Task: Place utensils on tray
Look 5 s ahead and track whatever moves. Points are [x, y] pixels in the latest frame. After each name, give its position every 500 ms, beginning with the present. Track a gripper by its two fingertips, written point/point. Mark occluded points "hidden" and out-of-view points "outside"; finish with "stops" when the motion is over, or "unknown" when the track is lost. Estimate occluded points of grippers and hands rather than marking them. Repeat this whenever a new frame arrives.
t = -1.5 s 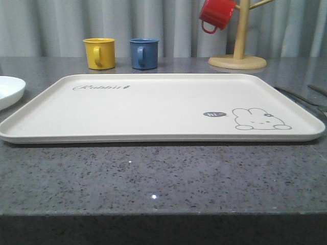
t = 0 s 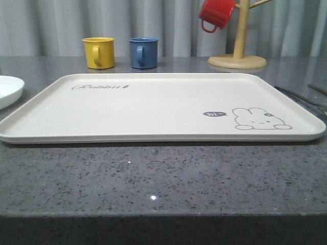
white plate: [9, 92] [9, 92] [9, 92] [9, 92] [9, 92] [9, 92] [5, 86] [9, 53] [53, 43] [98, 94] [99, 99]
robot's left gripper: outside outside outside outside outside outside outside outside [105, 23]/[105, 24] [128, 94]/[129, 95] [125, 82]/[136, 92]

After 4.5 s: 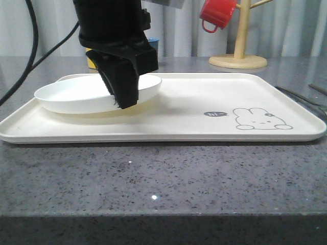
robot's left gripper: [128, 94]/[128, 94] [124, 84]/[135, 94] [117, 25]/[119, 26] outside outside outside outside outside stops
robot's right gripper: outside outside outside outside outside outside outside outside outside [307, 95]/outside [303, 103]/[320, 103]

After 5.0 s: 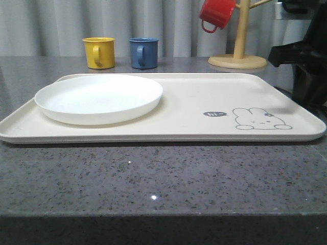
metal fork: [308, 101] [307, 87] [296, 61] [263, 70] [226, 89] [191, 107] stops
robot's right gripper: [302, 103]/[321, 103] [315, 97]/[319, 97] [297, 57]/[302, 57] [220, 58]/[224, 58] [203, 88]/[207, 89] [190, 98]/[195, 99] [180, 90]/[198, 93] [232, 50]/[253, 51] outside outside outside

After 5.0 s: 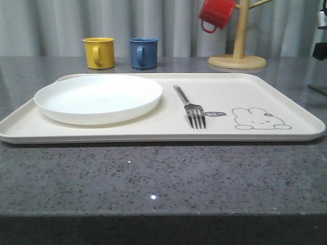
pair of metal chopsticks: [319, 90] [321, 79] [312, 52] [265, 73] [231, 95] [230, 105] stops
robot's right gripper: outside outside outside [255, 65]/[265, 66] [229, 94]/[239, 96] [222, 94]/[241, 98] [254, 51]/[277, 53] outside outside outside outside

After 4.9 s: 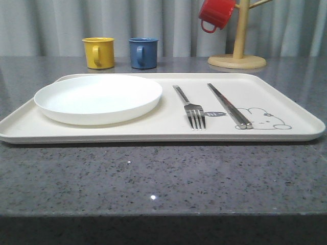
metal spoon: hidden hidden [290, 73] [284, 91] [278, 109] stops
robot's right gripper: outside outside [312, 49]/[317, 50] [271, 87]/[276, 88] [263, 95]/[279, 97] [292, 9]/[302, 11] outside outside outside stops

